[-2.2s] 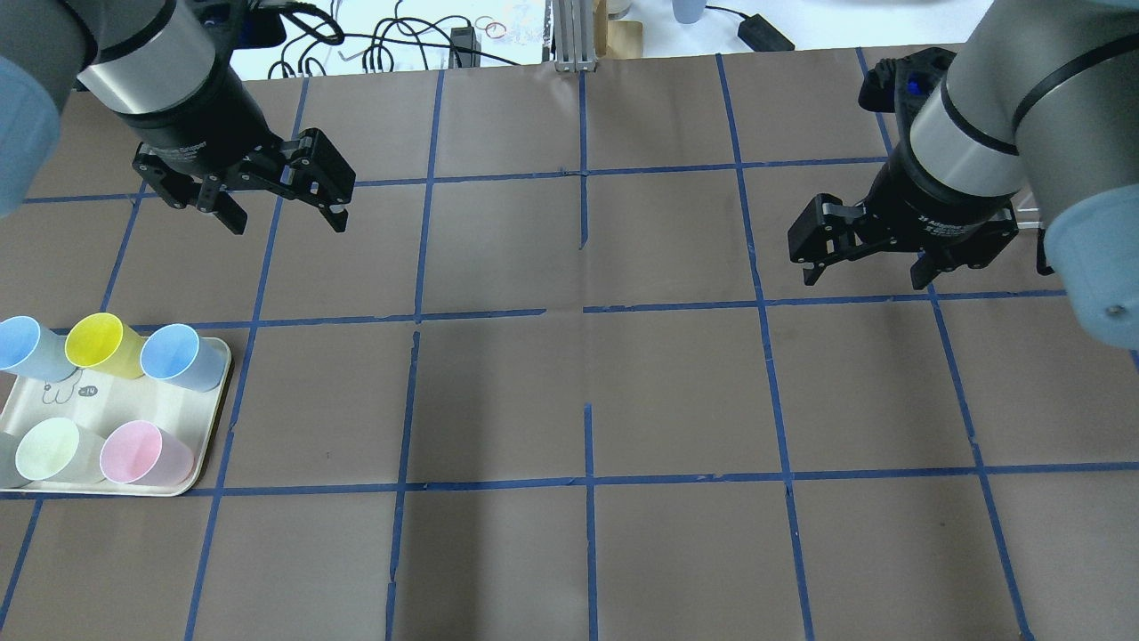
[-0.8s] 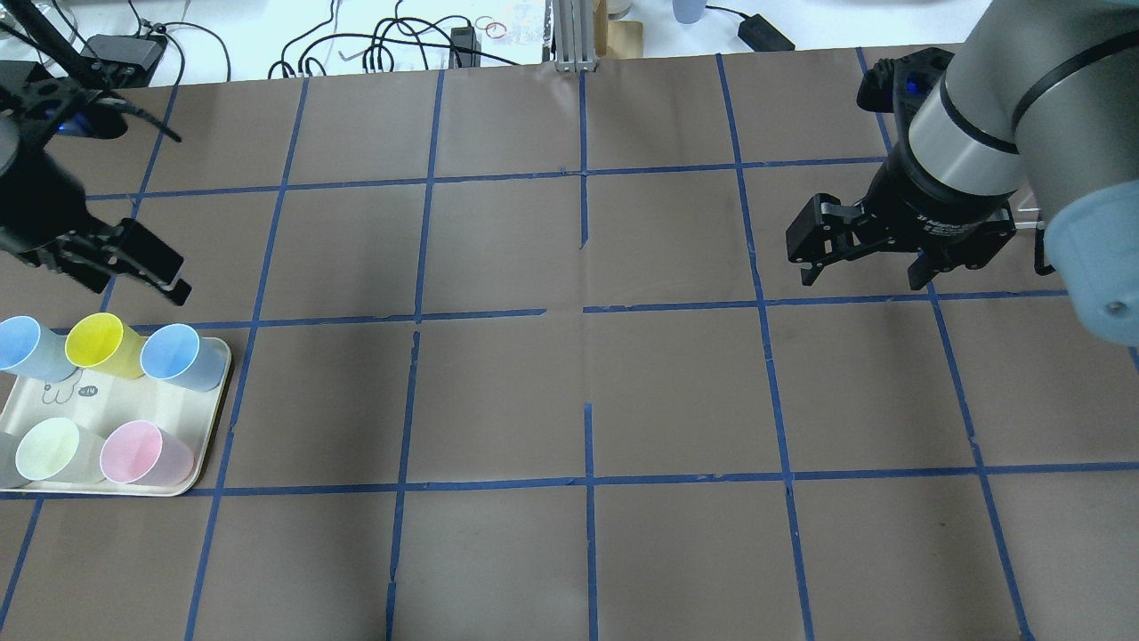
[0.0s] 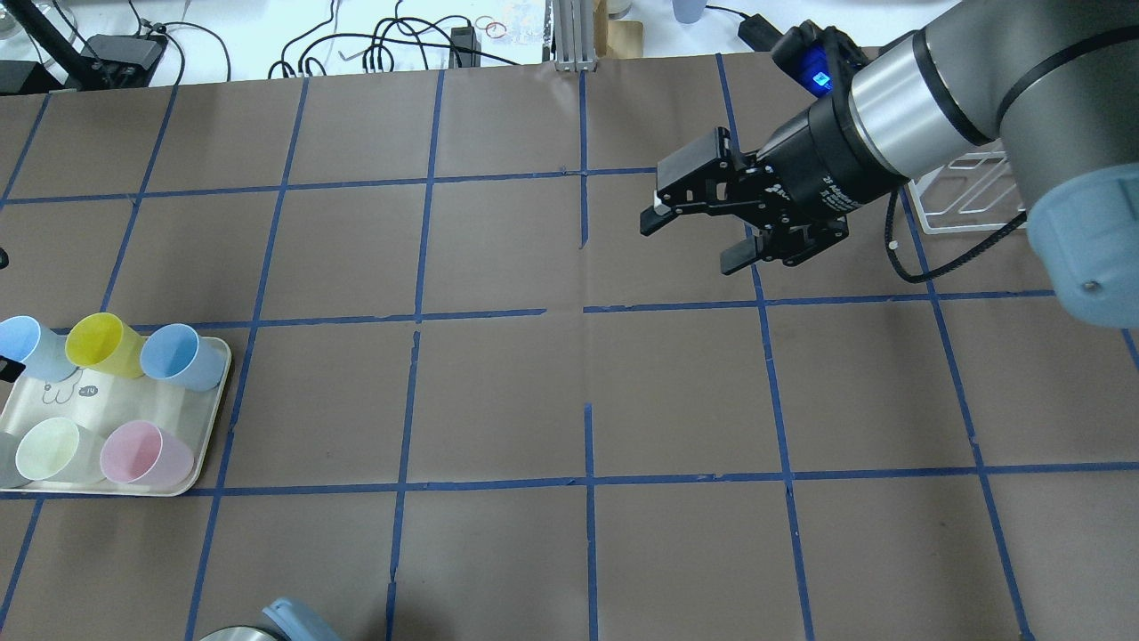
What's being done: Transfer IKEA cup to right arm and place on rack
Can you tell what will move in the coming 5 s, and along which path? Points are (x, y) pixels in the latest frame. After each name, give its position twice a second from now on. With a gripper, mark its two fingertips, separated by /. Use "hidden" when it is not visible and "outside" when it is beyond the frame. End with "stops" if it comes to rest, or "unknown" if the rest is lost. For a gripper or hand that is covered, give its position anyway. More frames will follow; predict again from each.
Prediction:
white plastic cup: (62, 452) (62, 452) (62, 452) (62, 452) (62, 452) (61, 451) (59, 447) (53, 429) (93, 377) (217, 336) (369, 301)
robot's left gripper: outside/(13, 373) outside/(28, 408) outside/(39, 439) (5, 418)/(43, 451) (6, 422)/(43, 453) (27, 432)/(46, 448) (40, 436)/(41, 437) (23, 419)/(23, 419) (40, 376)/(41, 377) (201, 323)/(201, 323) (353, 310)/(353, 309)
robot's right gripper: (644, 226)/(716, 264) (625, 162)/(666, 230) (619, 172)/(635, 247) (619, 157)/(622, 238) (623, 156)/(616, 233) (623, 158)/(615, 233) (621, 161)/(614, 235) (623, 155)/(614, 229) (624, 152)/(615, 227) (624, 156)/(615, 230) (623, 163)/(615, 236)

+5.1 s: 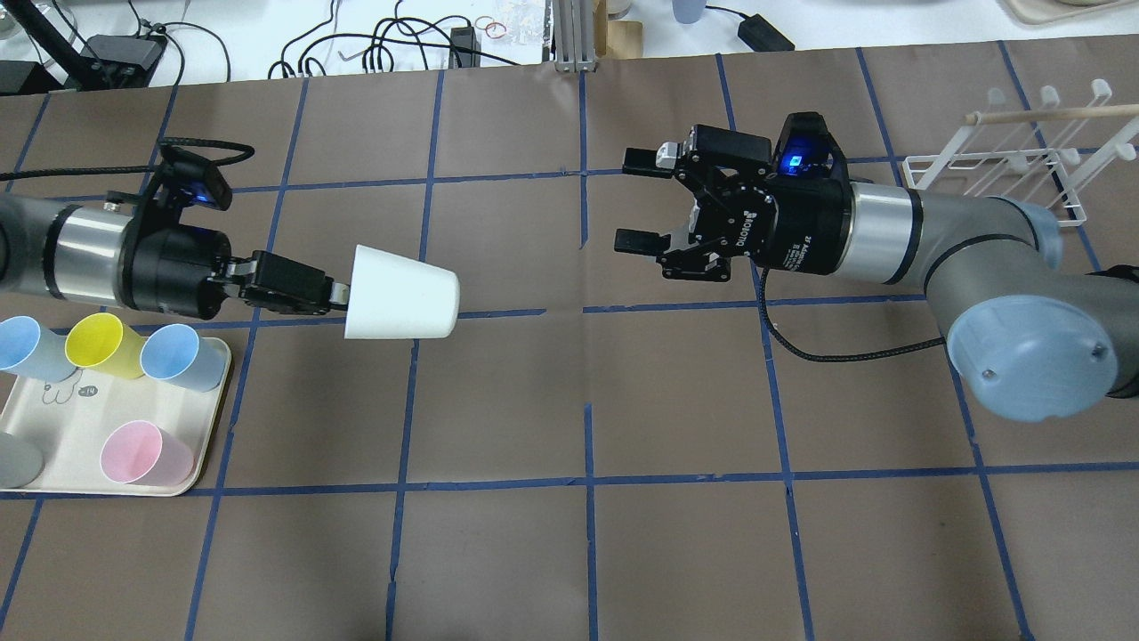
white plastic cup: (400, 294) (523, 251) (577, 258) (588, 257) (598, 256) (604, 255) (605, 255) (603, 254) (604, 249) (650, 228) (754, 205)
robot's left gripper: (383, 304)/(383, 303) (508, 262)/(508, 261) (559, 277)/(559, 276) (573, 275)/(573, 274) (580, 273)/(580, 272) (585, 273)/(585, 272) (586, 273)/(586, 272) (586, 273)/(586, 272) (586, 275)/(586, 272) (581, 284)/(581, 260) (566, 283)/(565, 239)
robot's right gripper: (623, 164)/(615, 237) (623, 165)/(616, 239) (623, 165)/(615, 241) (622, 176)/(616, 252) (620, 188)/(617, 265) (619, 194)/(616, 274) (616, 199)/(613, 282) (617, 202)/(614, 272) (619, 201)/(615, 262) (655, 168)/(649, 231) (763, 154)/(770, 212)

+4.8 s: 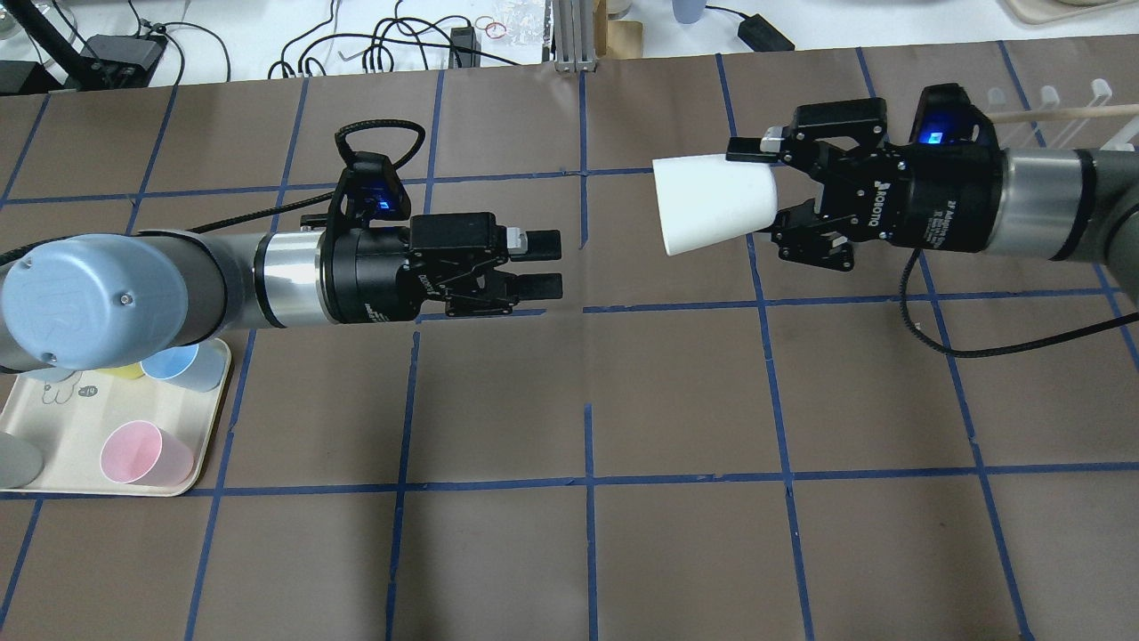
white plastic cup: (714, 203) (832, 209) (934, 218) (1011, 211) (1040, 185) (1043, 171) (1037, 168) (1032, 166) (1025, 173) (1015, 179) (1007, 187)
robot's left gripper: (570, 283)/(570, 247) (557, 296)/(560, 246) (509, 313)/(541, 275) (418, 301)/(473, 287) (350, 251)/(427, 254) (282, 202)/(375, 207) (230, 214)/(325, 210) (233, 219)/(326, 213) (250, 208)/(342, 205) (255, 200)/(347, 198) (259, 222)/(351, 221)
robot's right gripper: (726, 153)/(725, 214) (830, 163)/(857, 207) (916, 188)/(962, 198) (989, 193)/(1038, 180) (1026, 158)/(1075, 142) (1020, 150)/(1067, 135) (1016, 149)/(1062, 133) (1013, 146)/(1058, 130) (1006, 154)/(1050, 138) (997, 161)/(1040, 146) (989, 170)/(1030, 156)

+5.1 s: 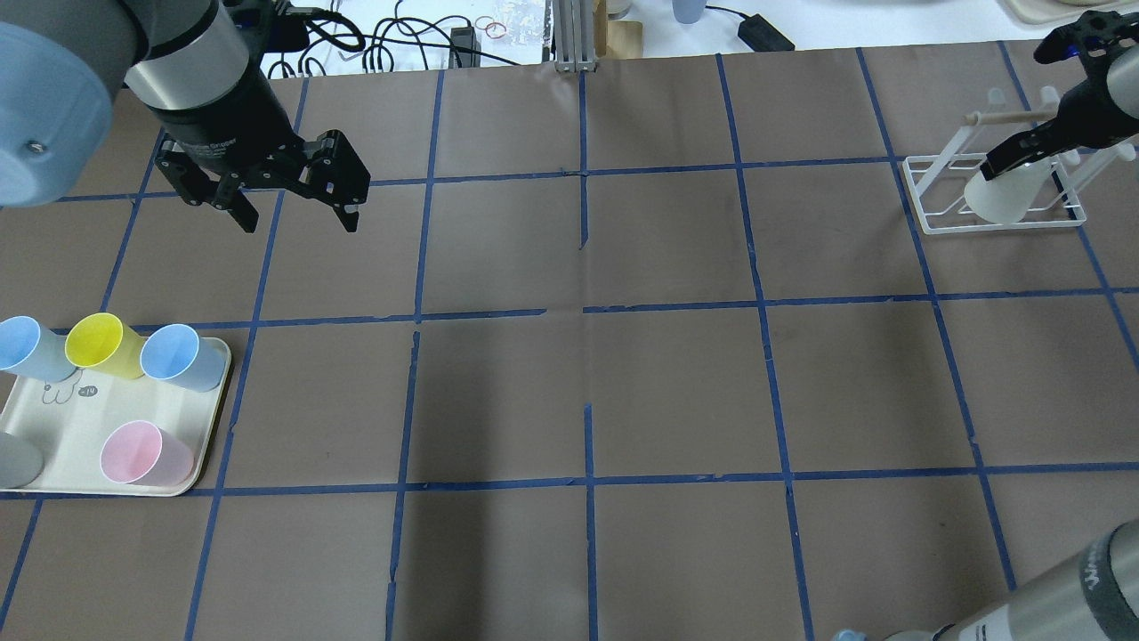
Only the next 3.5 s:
robot's right gripper: (987, 171)/(1029, 158) (982, 177)/(1023, 165) (978, 178)/(1033, 162) (997, 176)/(1062, 161) (988, 186)/(1072, 185) (865, 218)/(961, 223) (803, 263)/(904, 269) (810, 284)/(914, 289)

